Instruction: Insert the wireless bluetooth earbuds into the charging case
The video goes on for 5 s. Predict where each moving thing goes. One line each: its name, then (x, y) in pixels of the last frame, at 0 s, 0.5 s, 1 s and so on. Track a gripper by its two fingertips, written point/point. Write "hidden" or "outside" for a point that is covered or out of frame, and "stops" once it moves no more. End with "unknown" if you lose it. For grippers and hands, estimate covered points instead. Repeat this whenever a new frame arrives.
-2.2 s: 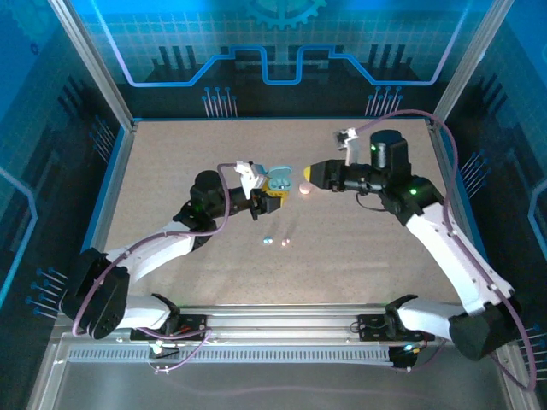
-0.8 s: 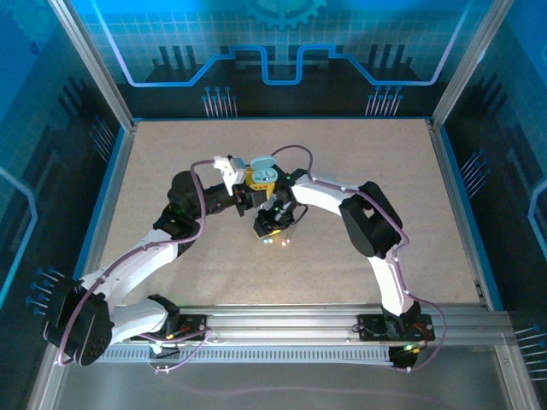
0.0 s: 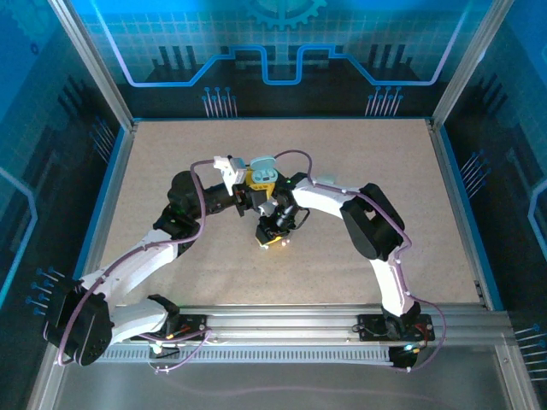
blue charging case: (263, 170) (263, 170) (263, 170) (263, 170) (263, 170) (263, 170) (264, 169) (266, 167) (273, 168) (282, 173) (283, 173)
blue earbud: (264, 246) (262, 251) (263, 251) (263, 251) (265, 251) (272, 234) (280, 213) (288, 197) (294, 184) (289, 178) (279, 179)
robot's left gripper: (267, 173)/(273, 183) (267, 173)/(273, 183) (267, 172)/(273, 182) (267, 172)/(273, 182) (267, 172)/(273, 182) (267, 172)/(273, 182) (268, 172)/(274, 182) (267, 168)/(273, 177) (274, 170)/(281, 179) (285, 175)/(292, 185) (286, 173)/(293, 183)
robot's right gripper: (261, 244)/(268, 243) (260, 246)/(266, 244) (256, 249)/(263, 245) (258, 253)/(264, 248) (260, 252)/(264, 249) (266, 245)/(270, 244) (279, 207)/(281, 208) (287, 193)/(288, 195) (295, 179)/(297, 180) (287, 174)/(289, 174) (281, 177)/(283, 177)

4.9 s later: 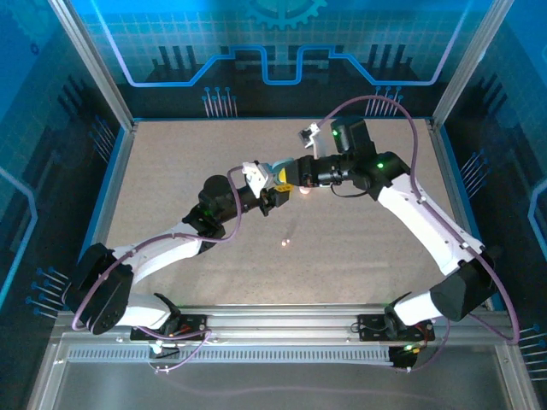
blue charging case: (283, 173) (283, 173) (283, 173) (283, 174) (283, 174) (283, 174) (283, 174) (284, 174) (287, 177) stops
robot's left gripper: (286, 173)/(293, 183) (287, 173)/(294, 183) (286, 173)/(294, 183) (287, 174)/(294, 184) (287, 174)/(294, 184) (287, 174)/(294, 184) (287, 174)/(294, 184) (287, 173)/(294, 183) (291, 179)/(297, 189) (294, 181)/(299, 193) (291, 176)/(297, 186)
robot's right gripper: (281, 177)/(284, 177) (280, 175)/(282, 175) (277, 175)/(280, 175) (276, 176)/(282, 176) (277, 176)/(284, 176) (278, 177)/(285, 176) (278, 177)/(285, 176) (281, 174)/(290, 173) (310, 158)/(322, 158) (295, 162)/(307, 165) (291, 173)/(301, 177)

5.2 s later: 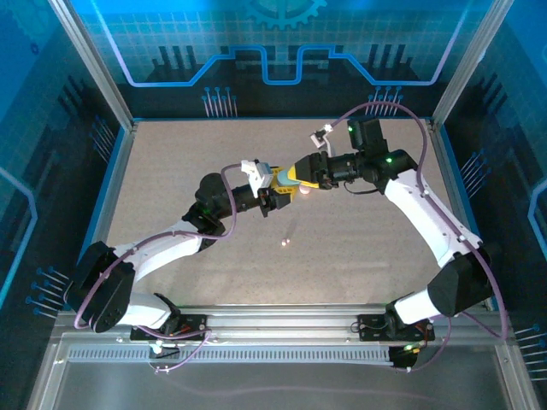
blue charging case: (288, 178) (288, 176) (302, 181) (336, 192) (335, 202) (335, 209) (332, 203) stops
pink charging case: (306, 185) (306, 185) (306, 185) (306, 185) (306, 185) (306, 185) (306, 185) (306, 185) (306, 185) (305, 187) (302, 200)
robot's left gripper: (291, 175)/(296, 186) (291, 174)/(296, 185) (287, 171)/(298, 191) (273, 163)/(292, 186) (255, 159)/(280, 175) (252, 162)/(277, 177) (250, 162)/(275, 176) (249, 162)/(274, 175) (241, 159)/(267, 172) (237, 162)/(263, 175) (238, 163)/(264, 176)
robot's right gripper: (289, 176)/(296, 180) (289, 177)/(292, 180) (303, 175)/(307, 179) (338, 191)/(342, 195) (335, 201)/(339, 205) (336, 207)/(340, 211) (333, 200)/(338, 204) (337, 192)/(348, 199) (302, 165)/(314, 167) (297, 177)/(308, 177) (295, 194)/(305, 193)

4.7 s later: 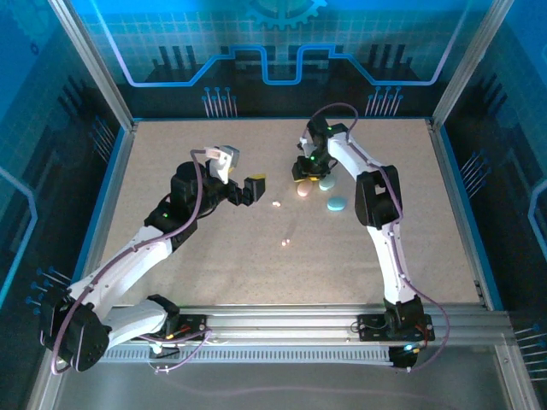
pink charging case: (304, 188) (300, 208) (299, 210) (299, 210) hidden hidden hidden hidden (299, 182) stops
robot's left gripper: (237, 162)/(263, 175) (239, 164)/(265, 177) (240, 165)/(266, 177) (240, 165)/(266, 177) (240, 165)/(266, 177) (241, 166)/(267, 178) (242, 165)/(267, 177) (238, 163)/(264, 172) (264, 163)/(279, 170) (288, 171)/(295, 176) (297, 175)/(300, 177)
robot's right gripper: (296, 181)/(306, 180) (294, 201)/(306, 201) (294, 203)/(306, 204) (287, 195)/(298, 196) (291, 210)/(302, 212) (290, 218)/(305, 215) (292, 224)/(304, 216) (295, 222)/(303, 216) (298, 193)/(305, 183) (297, 189)/(305, 178) (297, 187)/(304, 176)

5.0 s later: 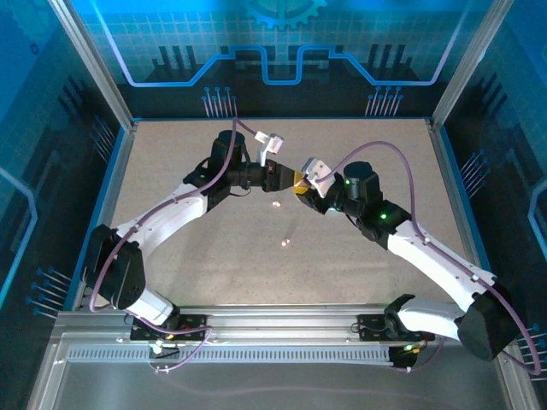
pink charging case: (300, 179) (295, 173) (295, 172) (294, 173) (291, 180) (289, 188) stops
robot's left gripper: (297, 175)/(300, 177) (289, 168)/(292, 168) (291, 167)/(293, 167) (288, 167)/(293, 169) (281, 176)/(285, 191) (284, 180)/(286, 196) (287, 187)/(289, 201) (287, 189)/(289, 200) stops
robot's right gripper: (297, 187)/(304, 176) (298, 197)/(308, 181) (295, 181)/(305, 169) (296, 180)/(303, 170) (294, 191)/(296, 181) (294, 198)/(295, 187) stops

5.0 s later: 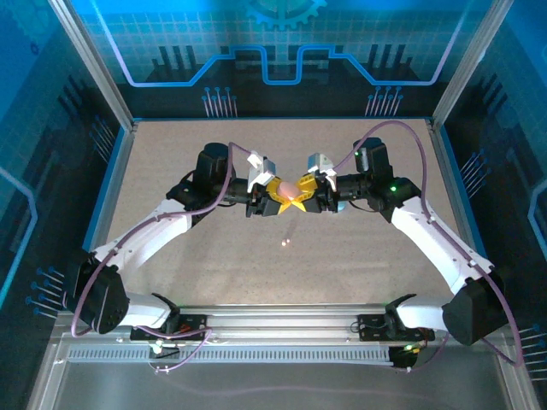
robot's right gripper: (294, 199)/(295, 189) (294, 199)/(295, 189) (295, 199)/(296, 186) (299, 188)/(302, 174) (302, 185)/(307, 170) (303, 182)/(309, 169) (301, 178)/(306, 168) (297, 174)/(298, 171) stops

